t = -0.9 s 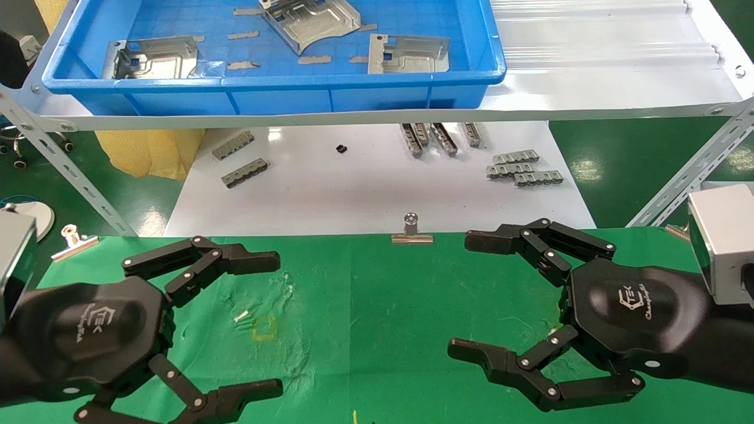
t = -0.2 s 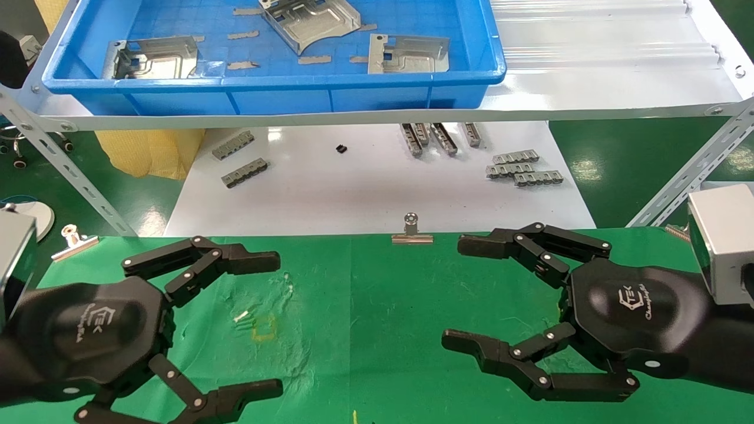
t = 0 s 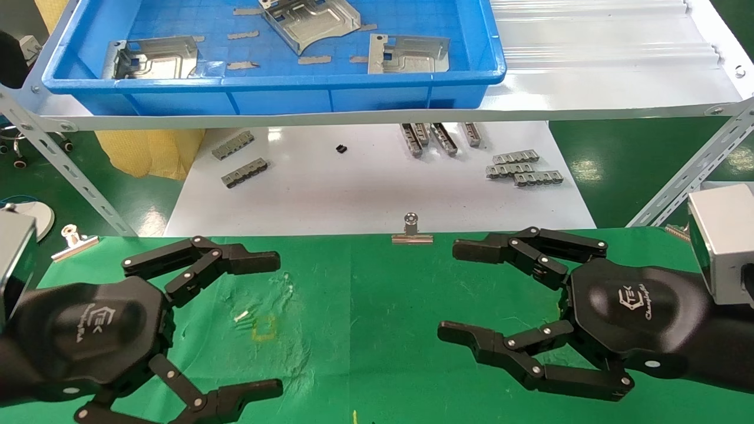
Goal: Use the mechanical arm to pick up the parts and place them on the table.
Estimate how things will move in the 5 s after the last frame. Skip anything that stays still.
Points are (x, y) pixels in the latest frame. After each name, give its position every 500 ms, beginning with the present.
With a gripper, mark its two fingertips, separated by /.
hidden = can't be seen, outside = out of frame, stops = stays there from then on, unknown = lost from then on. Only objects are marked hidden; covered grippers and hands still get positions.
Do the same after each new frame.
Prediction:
stamped metal bracket: (310, 19) (310, 19) (310, 19) (310, 19) (310, 19) (314, 20) (319, 22) (324, 15) (308, 3) (285, 59) (272, 158)
robot's left gripper: (277, 374)/(276, 271) (277, 375)/(276, 271) (283, 288)/(272, 202) (312, 30)/outside (312, 1)/outside (318, 15)/outside (312, 14)/outside (302, 6)/outside outside outside (256, 97)/(254, 86)
robot's right gripper: (486, 324)/(491, 257) (477, 303)/(481, 270) (476, 290)/(477, 282) (476, 288)/(477, 284) (476, 288)/(477, 284) (476, 291)/(477, 281) (478, 306)/(482, 268) (487, 325)/(492, 256) (492, 334)/(497, 251) stops

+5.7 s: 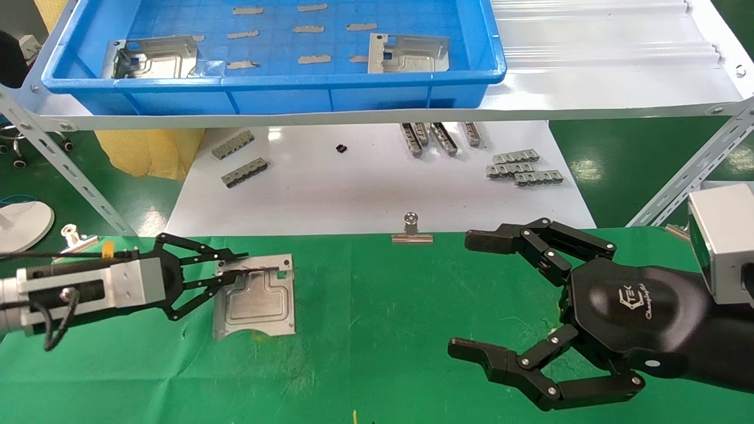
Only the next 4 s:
stamped metal bracket: (254, 296) (256, 312) (257, 328) (260, 334) stops
robot's left gripper: (249, 262)/(248, 254) (252, 297)/(252, 289) (251, 302)/(251, 294) (254, 304)/(252, 284) (251, 309)/(242, 270) (256, 307)/(243, 254) (264, 299)/(250, 239) (270, 306)/(258, 236) (275, 348)/(270, 257)

